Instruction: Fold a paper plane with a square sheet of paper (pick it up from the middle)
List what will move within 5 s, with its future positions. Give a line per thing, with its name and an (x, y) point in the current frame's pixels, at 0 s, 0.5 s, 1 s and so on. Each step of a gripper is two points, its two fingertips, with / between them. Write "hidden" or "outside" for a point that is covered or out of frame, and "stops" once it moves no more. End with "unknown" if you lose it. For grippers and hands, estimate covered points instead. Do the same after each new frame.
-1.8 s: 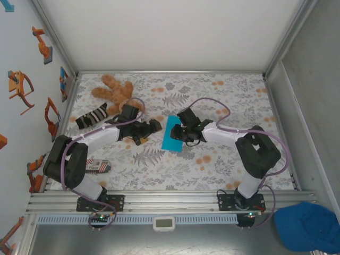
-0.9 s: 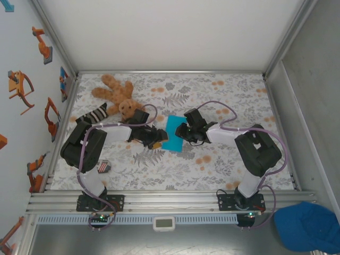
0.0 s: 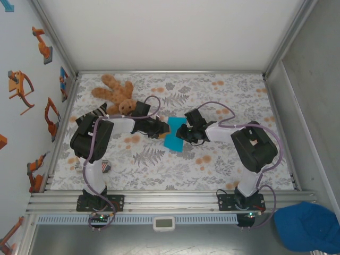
blue sheet of paper: (175, 134) (174, 133) (169, 129) (166, 126) (166, 126) (166, 126) (164, 130) (164, 135) stops
robot's left gripper: (168, 135)/(171, 133) (170, 135)/(170, 135) (162, 128)/(162, 128) (161, 128)/(161, 128) (161, 128)/(161, 128) (161, 128)/(161, 128) (145, 119)/(151, 114) (164, 126)/(166, 125) (164, 130)/(165, 129) stops
robot's right gripper: (178, 135)/(181, 137) (179, 135)/(184, 136) (174, 128)/(188, 127) (159, 141)/(170, 132) (164, 139)/(170, 134) (166, 138)/(167, 137) (164, 145)/(164, 144) (164, 151)/(164, 150) (168, 149)/(168, 149) (170, 146)/(170, 146) (169, 145)/(169, 145)

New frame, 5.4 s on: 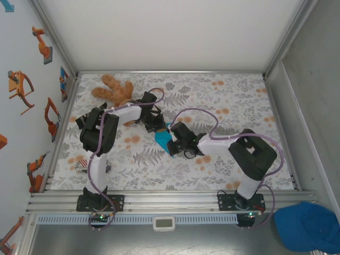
robot's left gripper: (165, 130)/(165, 130) (165, 130)/(166, 130) (161, 127)/(164, 125) (161, 130)/(162, 129) (161, 130)/(162, 129) (161, 130)/(162, 129) (161, 130)/(162, 129) (152, 121)/(155, 119) (160, 139)/(161, 139) (162, 143)/(162, 143) (162, 145)/(162, 145)

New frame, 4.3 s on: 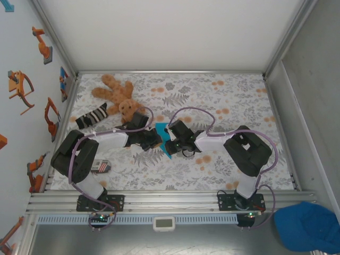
robot's left gripper: (162, 143)/(162, 143) (162, 144)/(162, 144) (162, 145)/(162, 145) (158, 129)/(159, 128) (159, 131)/(159, 131) (159, 131)/(159, 131) (159, 131)/(159, 131) (158, 124)/(161, 123) (164, 141)/(164, 140) (163, 144)/(164, 143) (163, 145)/(163, 145)

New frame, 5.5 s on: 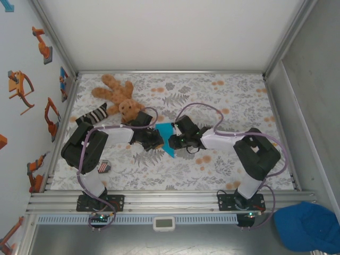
robot's left gripper: (163, 145)/(163, 144) (164, 141)/(164, 141) (164, 140)/(165, 140) (164, 140)/(165, 140) (164, 140)/(164, 140) (164, 140)/(164, 140) (164, 140)/(165, 139) (164, 139)/(165, 139) (154, 130)/(155, 130) (166, 134)/(166, 134) (160, 136)/(160, 136)
robot's right gripper: (170, 143)/(173, 143) (174, 137)/(175, 137) (168, 145)/(168, 145) (167, 145)/(167, 145) (171, 150)/(171, 150) (174, 148)/(174, 148) (169, 145)/(169, 145) stops

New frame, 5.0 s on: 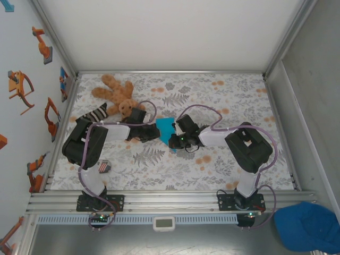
blue sheet of paper: (167, 133) (169, 133) (170, 133) (170, 133) (169, 133) (169, 133) (169, 132) (169, 132) (168, 131) (166, 126) (166, 124)
robot's left gripper: (160, 136)/(160, 136) (163, 136)/(163, 136) (163, 136)/(163, 136) (160, 132)/(165, 130) (153, 128)/(160, 124) (157, 135)/(163, 131) (163, 132)/(166, 130) (165, 131)/(167, 130) (165, 130)/(165, 130) (165, 125)/(165, 125) (165, 123)/(165, 122)
robot's right gripper: (170, 145)/(170, 145) (167, 141)/(167, 141) (171, 148)/(171, 148) (179, 145)/(181, 145) (170, 136)/(173, 137) (170, 136)/(173, 137) (173, 134)/(176, 135) (174, 133)/(177, 134) (177, 131)/(181, 132) (174, 135)/(181, 133) (171, 134)/(177, 132)

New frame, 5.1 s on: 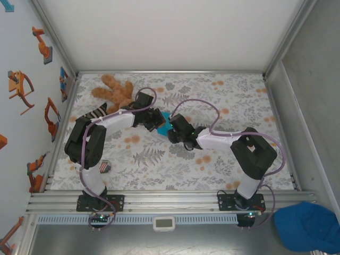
blue sheet of paper: (166, 124) (166, 125) (166, 125) (165, 125) (165, 125) (165, 125) (164, 127) (160, 130) stops
robot's left gripper: (165, 123)/(165, 123) (164, 124)/(165, 123) (164, 125)/(165, 124) (164, 123)/(165, 123) (164, 123)/(165, 123) (164, 124)/(165, 123) (161, 123)/(165, 120) (148, 123)/(153, 119) (155, 133)/(156, 132) stops
robot's right gripper: (170, 133)/(176, 132) (171, 133)/(175, 132) (172, 134)/(175, 132) (172, 135)/(176, 133) (174, 137)/(177, 135) (175, 137)/(178, 136) (174, 137)/(175, 137) (170, 139)/(170, 139) (168, 140)/(168, 140) stops

